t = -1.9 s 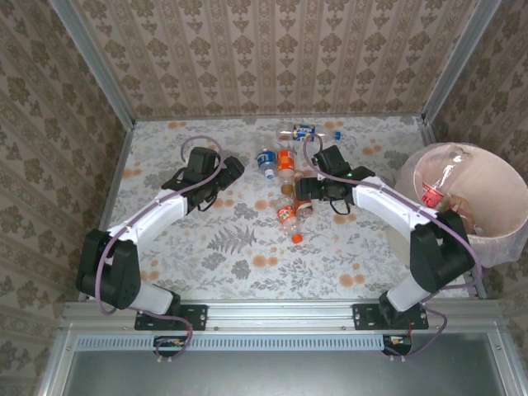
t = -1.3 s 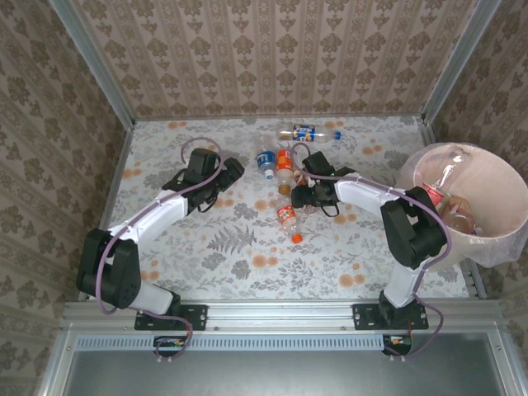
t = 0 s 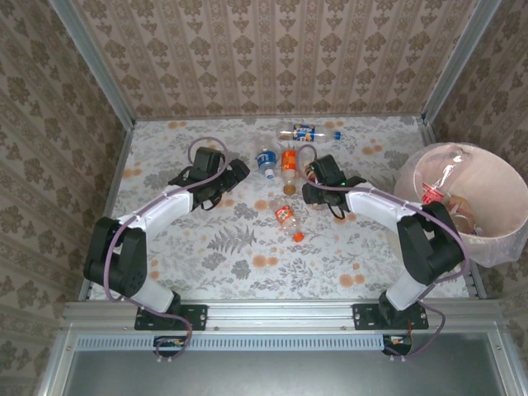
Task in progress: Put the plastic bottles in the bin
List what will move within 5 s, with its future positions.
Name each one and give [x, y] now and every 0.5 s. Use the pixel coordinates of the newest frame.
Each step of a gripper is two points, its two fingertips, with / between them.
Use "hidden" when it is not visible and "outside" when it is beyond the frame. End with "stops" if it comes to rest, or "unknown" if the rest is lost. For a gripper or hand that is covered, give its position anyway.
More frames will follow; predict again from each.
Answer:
brown coffee bottle: [314, 185] [323, 166] [348, 148] [401, 139] [437, 143] hidden hidden hidden hidden hidden hidden
robot's left gripper: [224, 190]/[244, 173] [234, 188]/[258, 173] [250, 194]/[276, 184] [262, 196]/[289, 189] [268, 197]/[294, 191] [271, 193]/[298, 188] [272, 195]/[299, 190] [267, 204]/[295, 197] [267, 219]/[293, 210] [273, 217]/[297, 209] [275, 211]/[289, 204]
robot's right gripper: [309, 193]/[323, 190] [315, 178]/[330, 176] [332, 159]/[349, 159] [394, 146]/[414, 150] [441, 167]/[463, 174] [474, 189]/[503, 201] [476, 192]/[523, 211] [446, 178]/[488, 197] [383, 163]/[414, 169] [336, 171]/[362, 170] [325, 179]/[350, 176]

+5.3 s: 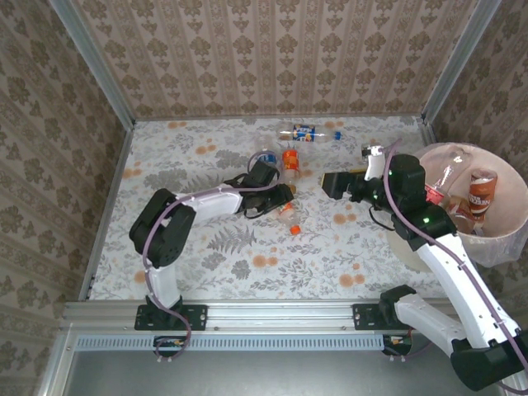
clear bottle with orange cap: [286, 210] [284, 185] [287, 170] [295, 167] [299, 171] [306, 172] [341, 165] [375, 158] [414, 156] [470, 173] [491, 196]
robot's left gripper: [277, 205]/[289, 198] [274, 175]/[283, 170] [280, 152]/[287, 150] [293, 155]/[297, 154] [299, 160]/[303, 159] [300, 162]/[306, 161] [284, 151]/[296, 153] [257, 172]/[277, 167] [244, 178]/[266, 168] [244, 179]/[266, 169] [248, 175]/[270, 164]
robot's right gripper: [324, 176]/[349, 173] [316, 173]/[340, 171] [288, 185]/[307, 179] [282, 181]/[303, 176] [285, 184]/[299, 178] [290, 184]/[303, 178] [304, 178]/[317, 174] [347, 156]/[363, 153] [397, 165]/[418, 165] [447, 183]/[470, 188] [471, 201]/[497, 209]

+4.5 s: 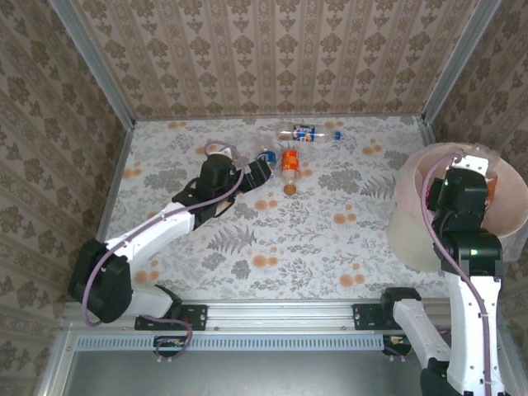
clear bottle with orange cap: [470, 173] [491, 196] hidden hidden [463, 220] [463, 220] [463, 220] [463, 220] [463, 220] [463, 220] hidden
orange-label bottle with gold cap: [290, 167] [290, 167] [290, 167] [290, 167] [290, 167] [290, 167] [289, 167] [291, 167] [308, 162] [329, 155] [382, 142]
robot's left gripper: [244, 179]/[266, 169] [248, 175]/[270, 164] [250, 177]/[272, 166] [244, 182]/[266, 170] [225, 192]/[246, 177] [215, 198]/[236, 182] [212, 201]/[233, 185] [213, 204]/[234, 188] [216, 207]/[237, 190] [219, 206]/[240, 190] [225, 202]/[246, 186]
robot's right gripper: [448, 183]/[471, 189] [471, 201]/[498, 210] [472, 198]/[516, 216] [406, 159]/[445, 170] [313, 146]/[345, 145] [286, 164]/[313, 167] [282, 159]/[303, 162] [286, 166]/[300, 167] [301, 161]/[316, 161] [323, 151]/[339, 152] [374, 128]/[391, 132]

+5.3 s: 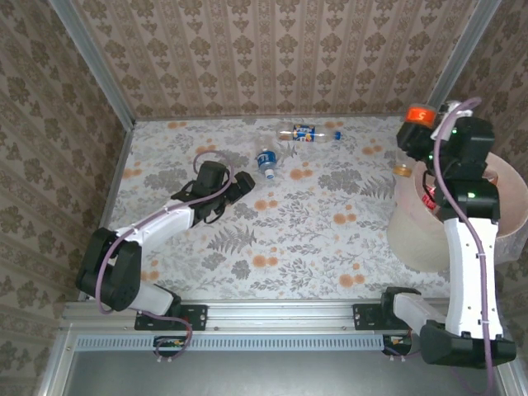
orange-label bottle with gold cap: [414, 134] [431, 152] [443, 177] [446, 203] hidden [452, 206] stops
blue-label bottle with white cap: [265, 158] [265, 158] [265, 158] [265, 158] [265, 157] [266, 156] [267, 154] [269, 154] [272, 157] [292, 158] [305, 160]
robot's left gripper: [228, 199]/[249, 184] [233, 196]/[254, 180] [236, 194]/[257, 178] [242, 191]/[263, 176] [250, 178]/[273, 168] [253, 165]/[278, 159] [261, 165]/[275, 161] [259, 170]/[273, 166] [265, 168]/[281, 168] [286, 169]/[299, 174] [310, 173]/[318, 181]
robot's right gripper: [407, 127]/[424, 132] [441, 142]/[459, 149] [428, 150]/[465, 160] [415, 141]/[449, 151] [348, 144]/[375, 143] [337, 150]/[364, 150] [340, 151]/[368, 152] [340, 155]/[367, 155] [336, 160]/[362, 162] [327, 157]/[350, 159] [316, 151]/[335, 155]

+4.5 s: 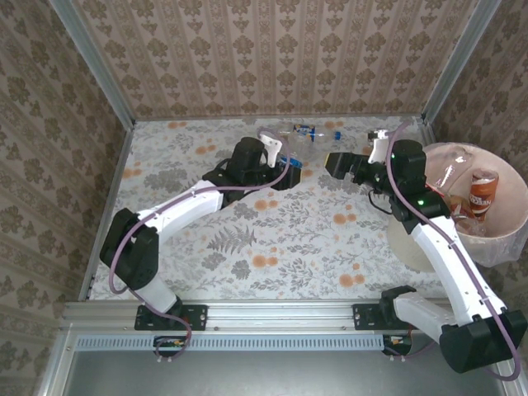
blue-label bottle with white cap: [292, 158] [305, 160] [318, 163] [320, 163] [353, 159] [393, 153] [434, 148] hidden hidden hidden [497, 211]
robot's left gripper: [286, 169]/[300, 174] [310, 173]/[318, 181] [315, 174]/[321, 181] [317, 174]/[323, 180] [311, 168]/[322, 178] [275, 158]/[294, 160] [244, 166]/[264, 157] [238, 168]/[258, 156] [238, 166]/[259, 154] [241, 168]/[262, 157] [239, 170]/[261, 159]
robot's right gripper: [327, 157]/[350, 159] [316, 151]/[334, 155] [312, 146]/[324, 149] [315, 146]/[324, 149] [324, 149]/[335, 151] [370, 134]/[387, 135] [431, 128]/[455, 132] [486, 156]/[512, 164] [495, 169]/outside [483, 165]/[526, 183] [426, 148]/[467, 158]

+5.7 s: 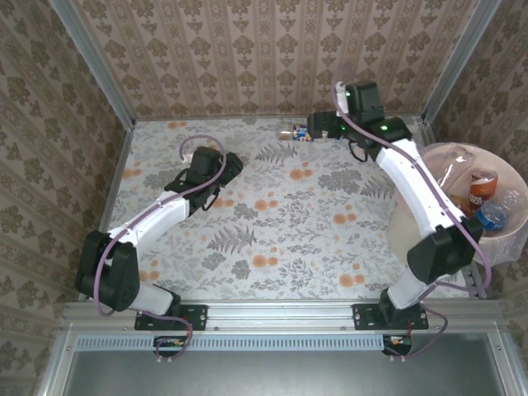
Pepsi bottle with blue cap: [307, 133] [307, 133] [307, 133] [302, 138] [293, 145] [292, 152] [294, 164] [293, 175] [294, 170] [315, 155] [356, 137]
robot's left gripper: [213, 181]/[235, 163] [218, 164]/[243, 154] [237, 162]/[260, 153] [234, 164]/[256, 152] [238, 161]/[258, 149] [238, 162]/[259, 150] [235, 177]/[255, 164] stops
robot's right gripper: [314, 123]/[345, 120] [293, 111]/[320, 107] [305, 110]/[327, 114] [301, 126]/[322, 130] [287, 152]/[310, 146] [289, 156]/[302, 149] [295, 177]/[309, 170] [286, 179]/[307, 169] [278, 171]/[289, 165] [293, 146]/[305, 140] [362, 113]/[378, 110]

